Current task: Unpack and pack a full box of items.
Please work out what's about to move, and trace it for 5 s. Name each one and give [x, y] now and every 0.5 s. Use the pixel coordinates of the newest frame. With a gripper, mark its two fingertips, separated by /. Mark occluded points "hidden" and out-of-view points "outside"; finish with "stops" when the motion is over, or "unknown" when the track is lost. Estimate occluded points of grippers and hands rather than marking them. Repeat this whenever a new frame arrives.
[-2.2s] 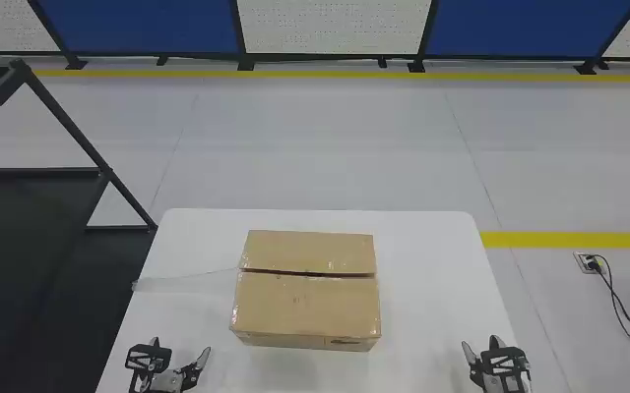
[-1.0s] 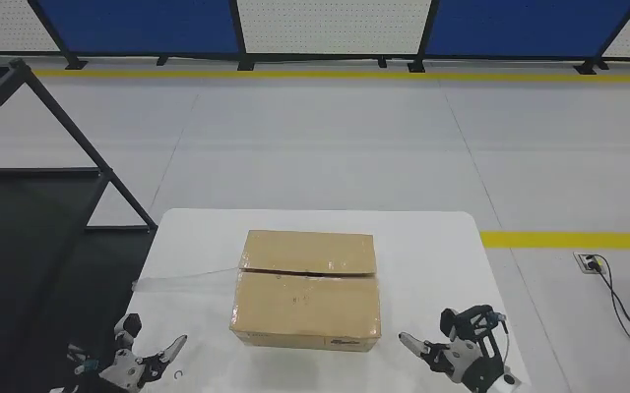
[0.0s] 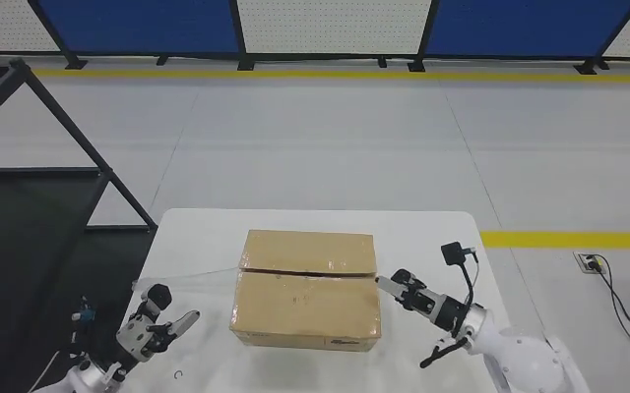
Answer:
brown cardboard box: [306, 290] [306, 290] [306, 290] [305, 295] [304, 305] stops
robot's left gripper: [162, 287]/[199, 317] [167, 285]/[202, 310] [171, 285]/[206, 309] [189, 289]/[222, 318] [203, 311]/[235, 351] [207, 310]/[242, 347] [218, 314]/[252, 352] [224, 312]/[256, 353] [217, 305]/[245, 347] [170, 288]/[194, 321] [168, 289]/[191, 322]
robot's right gripper: [377, 280]/[395, 279] [368, 284]/[389, 282] [372, 301]/[376, 289] [390, 387]/[373, 335] outside/[367, 369] outside/[367, 372] outside/[371, 368] [381, 376]/[375, 337] [387, 326]/[379, 312] [363, 273]/[375, 285] [359, 246]/[366, 262]

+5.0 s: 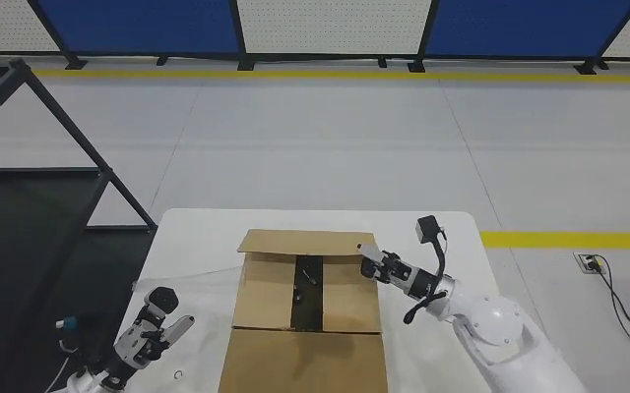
robot's left gripper: [168, 289]/[191, 322] [168, 289]/[191, 322] [168, 289]/[191, 322] [169, 290]/[193, 322] [167, 295]/[192, 327] [154, 287]/[181, 317] [176, 306]/[197, 339] [216, 316]/[234, 353] [236, 325]/[245, 363] [192, 308]/[200, 339] [173, 301]/[188, 330]
robot's right gripper: [359, 246]/[366, 262] [339, 202]/[357, 221] [332, 191]/[355, 210] [328, 192]/[353, 217] [317, 194]/[345, 220] [297, 208]/[315, 227] [297, 241]/[317, 265] [289, 248]/[312, 271] [283, 254]/[310, 275] [272, 255]/[294, 277] [260, 233]/[271, 261]

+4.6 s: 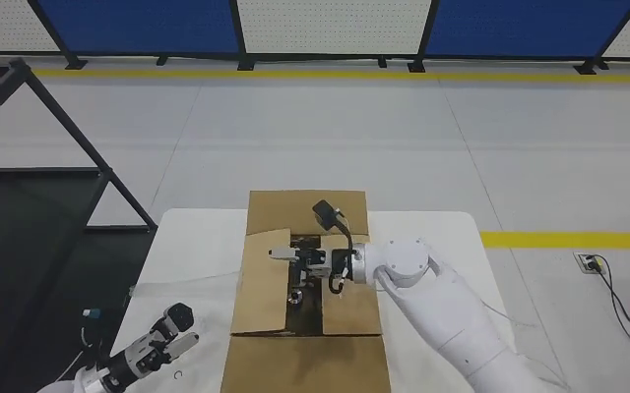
robot's left gripper: [188, 308]/[196, 340] [171, 300]/[193, 330] [178, 302]/[214, 336] [168, 297]/[206, 312] [154, 314]/[192, 319] [159, 320]/[198, 322] [139, 303]/[178, 311] [118, 270]/[148, 292] [214, 254]/[220, 288] [258, 261]/[268, 287] [211, 290]/[224, 296]
robot's right gripper: [271, 252]/[291, 274] [252, 233]/[263, 261] [197, 246]/[220, 270] [191, 250]/[214, 273] [228, 223]/[238, 241] [267, 215]/[269, 234] [286, 221]/[284, 238] [317, 234]/[309, 243] [373, 265]/[354, 257] [384, 264]/[371, 261] [370, 260]/[358, 260]

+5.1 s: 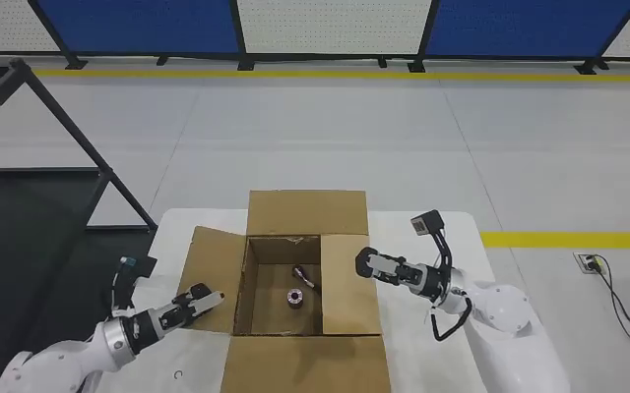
robot's left gripper: [208, 293]/[221, 296] [219, 299]/[233, 299] [225, 276]/[234, 286] [275, 278]/[292, 281] [309, 290]/[330, 285] [329, 273]/[351, 266] [351, 254]/[378, 257] [314, 267]/[338, 270] [303, 281]/[326, 282] [316, 279]/[341, 278] [334, 270]/[359, 267]
robot's right gripper: [368, 260]/[357, 260] [370, 266]/[359, 264] [370, 270]/[359, 267] [377, 273]/[365, 269] [406, 292]/[390, 284] [421, 320]/[399, 303] [434, 319]/[408, 301] [420, 294]/[409, 290] [389, 306]/[391, 309] [388, 328]/[384, 324] [413, 332]/[394, 317]

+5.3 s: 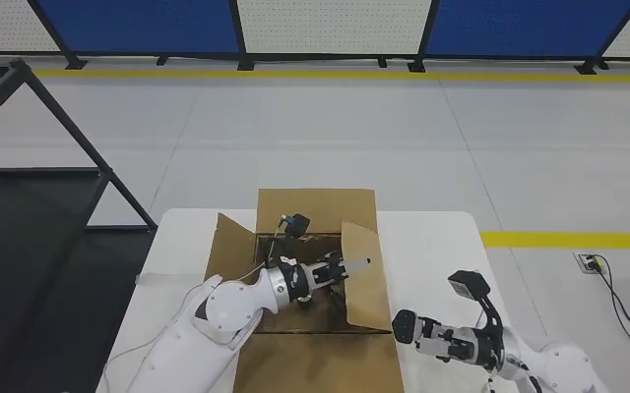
brown cardboard box: [306, 291] [306, 291] [308, 291] [315, 290] stops
robot's left gripper: [343, 261]/[369, 260] [370, 257]/[396, 262] [376, 259]/[402, 266] [398, 266]/[430, 272] [402, 258]/[432, 263] [330, 237]/[355, 253] [186, 240]/[194, 261] [185, 240]/[193, 260] [80, 260]/[58, 263] [80, 271]/[55, 272] [113, 280]/[93, 264]
robot's right gripper: [419, 347]/[393, 323] [418, 364]/[392, 327] [432, 358]/[403, 318] [438, 368]/[410, 323] [419, 320]/[420, 303] [403, 283]/[415, 281] [396, 288]/[412, 290] [378, 290]/[394, 283] [312, 294]/[350, 277] [306, 287]/[347, 274] [297, 288]/[347, 266]

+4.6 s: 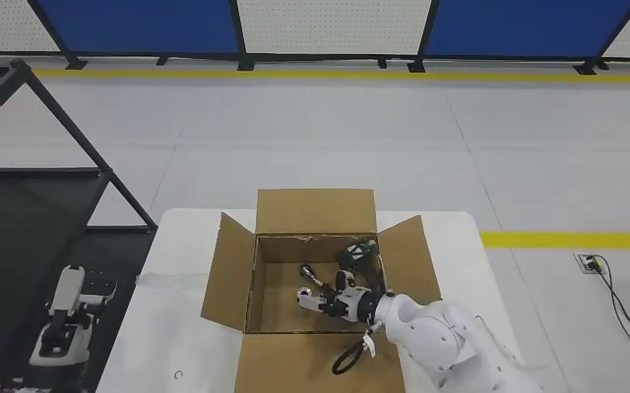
small spray can: [350, 262] [352, 262] [354, 263] [360, 263] hidden hidden hidden [334, 261] [388, 266] [441, 271] [495, 275]
robot's left gripper: [96, 272]/[72, 270] [114, 281]/[94, 265] stops
robot's right gripper: [299, 300]/[341, 279] [298, 286]/[350, 265] [314, 279]/[367, 266] [317, 270]/[370, 259] [321, 267]/[370, 259] [334, 262]/[352, 259] [321, 262]/[339, 258] [325, 264]/[346, 258] [333, 255]/[355, 249] [461, 241]/[485, 247] [487, 271]/[510, 279]

